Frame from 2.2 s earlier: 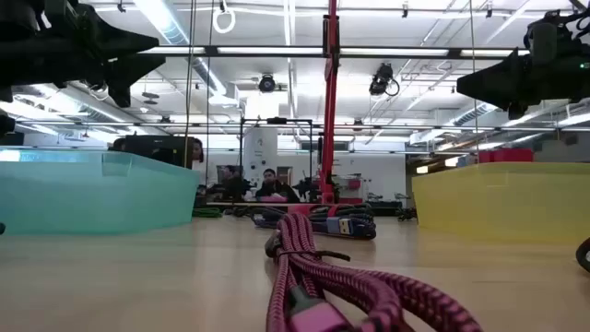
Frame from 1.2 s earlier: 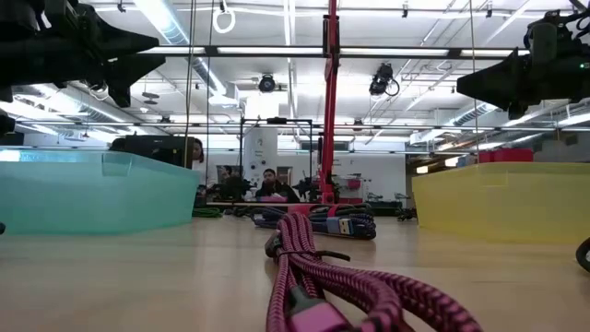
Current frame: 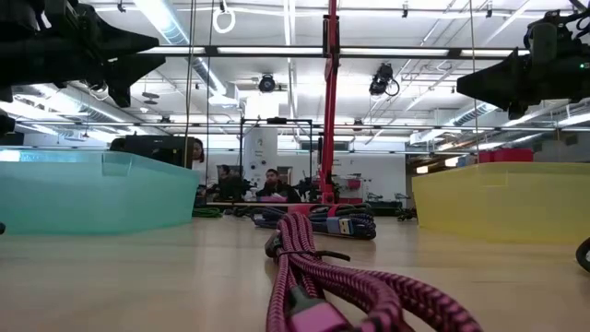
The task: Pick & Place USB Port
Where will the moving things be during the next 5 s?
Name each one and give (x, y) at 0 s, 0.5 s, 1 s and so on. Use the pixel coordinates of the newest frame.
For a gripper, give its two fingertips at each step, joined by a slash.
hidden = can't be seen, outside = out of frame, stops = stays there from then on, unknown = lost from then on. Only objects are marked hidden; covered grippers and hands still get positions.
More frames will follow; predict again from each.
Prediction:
robot's left gripper: (165, 60)/(159, 45) (165, 60)/(159, 45) (166, 64)/(163, 51) (165, 49)/(163, 36) (179, 96)/(185, 98) (180, 165)/(177, 168) (182, 181)/(177, 186) (180, 198)/(175, 203) (181, 209)/(178, 212) (171, 192)/(170, 192) (148, 121)/(148, 121)
robot's right gripper: (457, 83)/(456, 89) (457, 83)/(456, 89) (457, 81)/(457, 87) (466, 40)/(464, 51) (461, 38)/(456, 51) (450, 39)/(445, 52) (435, 52)/(431, 66) (436, 38)/(430, 52) (438, 38)/(431, 52) (431, 51)/(427, 64) (427, 64)/(426, 76)

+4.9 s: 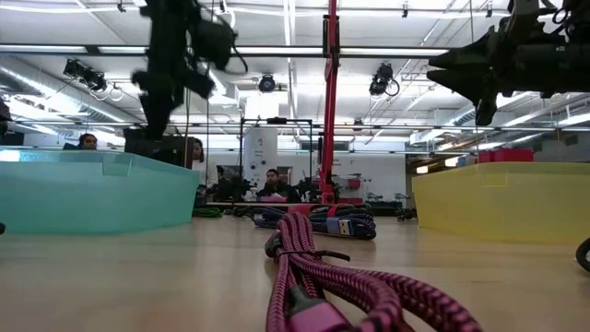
thin black USB cable: (155, 142) (81, 64) (32, 105) hidden hidden hidden hidden hidden hidden hidden hidden
robot's left gripper: (156, 138)/(156, 138) (90, 70)/(90, 70) (9, 117)/(7, 117) (28, 140)/(14, 140) (172, 111)/(168, 117) (226, 140)/(221, 145) (228, 201)/(219, 209) (237, 190)/(230, 198) (243, 191)/(235, 199) (244, 207)/(236, 215) (237, 219)/(237, 220)
robot's right gripper: (428, 62)/(426, 75) (427, 64)/(426, 76) (427, 63)/(426, 76) (427, 65)/(426, 77) (427, 65)/(426, 78) (427, 66)/(426, 78) (427, 68)/(426, 80) (426, 78)/(425, 89) (426, 78)/(425, 89) stops

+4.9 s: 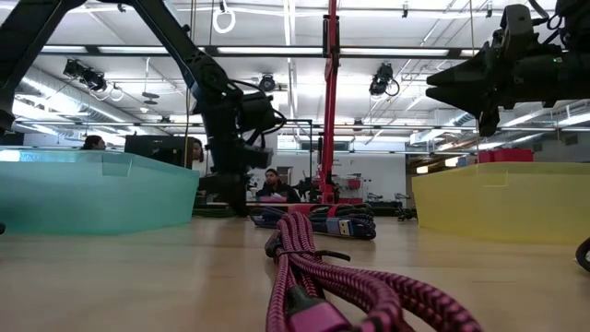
black bundled USB cable: (243, 211) (237, 190) (150, 100) (55, 83) (35, 142) hidden hidden hidden hidden hidden hidden
robot's left gripper: (237, 219)/(236, 220) (233, 183)/(232, 184) (155, 94)/(155, 94) (65, 81)/(64, 81) (31, 151)/(28, 151) (89, 148)/(78, 151) (132, 130)/(129, 136) (158, 110)/(159, 118) (174, 100)/(176, 107) stops
robot's right gripper: (426, 81)/(425, 92) (425, 86)/(425, 97) (425, 95)/(426, 104) (425, 92)/(426, 103) (425, 91)/(426, 102) (418, 73)/(418, 85) (411, 111)/(418, 114) (405, 178)/(421, 178) (400, 200)/(421, 199) (396, 201)/(418, 201) (392, 210)/(412, 209)

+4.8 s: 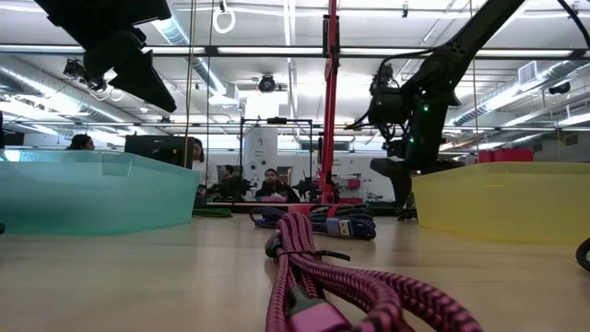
black coiled USB cable: (408, 214) (410, 214) (407, 196) (378, 58) hidden hidden hidden hidden (230, 37) (116, 101) hidden
robot's left gripper: (173, 104)/(175, 109) (174, 103)/(176, 108) (182, 97)/(185, 101) (214, 66)/(219, 62) outside outside outside outside (260, 43)/(259, 41) (96, 130)/(95, 130) (21, 168)/(19, 170)
robot's right gripper: (397, 209)/(419, 208) (399, 216)/(409, 216) (400, 195)/(400, 195) (360, 53)/(360, 53) outside outside outside outside outside (331, 35)/(335, 40) (331, 36)/(335, 41)

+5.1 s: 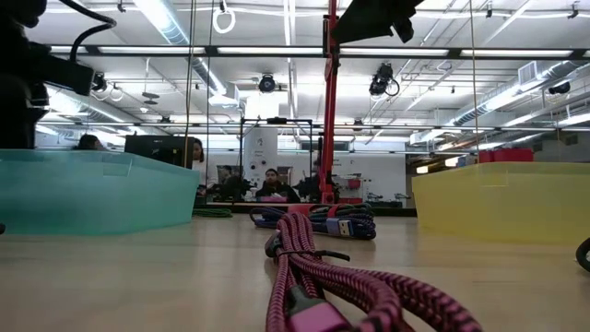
green braided USB cable: (205, 213) (205, 213) (205, 213) (205, 213) (205, 213) (205, 212) (206, 202) (218, 113) (232, 43) (248, 29) (265, 16)
robot's left gripper: (27, 169)/(23, 172) (93, 121)/(91, 128) (146, 111)/(147, 121) (165, 139)/(167, 145) (164, 183)/(165, 188) (170, 206)/(171, 211) (168, 211)/(168, 211) (218, 123)/(219, 123) (225, 34)/(225, 34) outside (273, 2)/(273, 2)
robot's right gripper: (331, 36)/(335, 41) (331, 41)/(335, 45) (327, 34)/(331, 39) (323, 29)/(327, 35) (322, 25)/(325, 32) (324, 43)/(327, 49) (319, 33)/(323, 40) (320, 34)/(323, 41) outside/(294, 1) outside outside

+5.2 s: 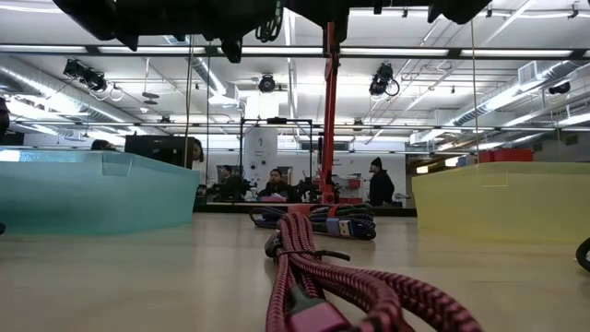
green braided USB cable: (271, 11) (279, 19) (320, 28) (441, 68) (526, 105) (532, 117) hidden hidden hidden hidden hidden
robot's left gripper: (279, 8)/(279, 8) (283, 25)/(282, 17) (266, 30)/(263, 19) (227, 69)/(224, 62) (219, 81)/(217, 74) (218, 79)/(214, 71) (217, 79)/(214, 71) (218, 80)/(215, 72) (217, 82)/(214, 75) stops
robot's right gripper: outside outside (300, 7)/(300, 8) (423, 77)/(424, 77) (503, 117)/(504, 117) (502, 134)/(510, 134) (480, 134)/(494, 129) (445, 151)/(457, 146) (434, 188)/(444, 182) (441, 215)/(450, 208) (458, 231)/(465, 226)

